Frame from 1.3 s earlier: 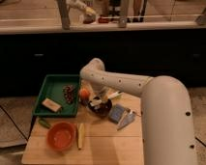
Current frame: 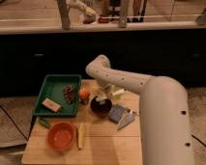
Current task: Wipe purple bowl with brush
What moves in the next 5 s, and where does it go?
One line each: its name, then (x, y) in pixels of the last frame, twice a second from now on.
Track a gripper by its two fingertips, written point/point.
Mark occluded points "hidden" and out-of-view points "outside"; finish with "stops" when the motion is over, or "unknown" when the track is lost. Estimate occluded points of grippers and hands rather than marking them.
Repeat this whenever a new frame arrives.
robot's right gripper: (110, 100)/(109, 99) (108, 105)/(107, 104) (113, 108)/(112, 107) (113, 101)/(112, 100) (108, 103)/(107, 102) (115, 107)/(114, 106) (116, 101)/(115, 100) (111, 102)/(110, 101) stops

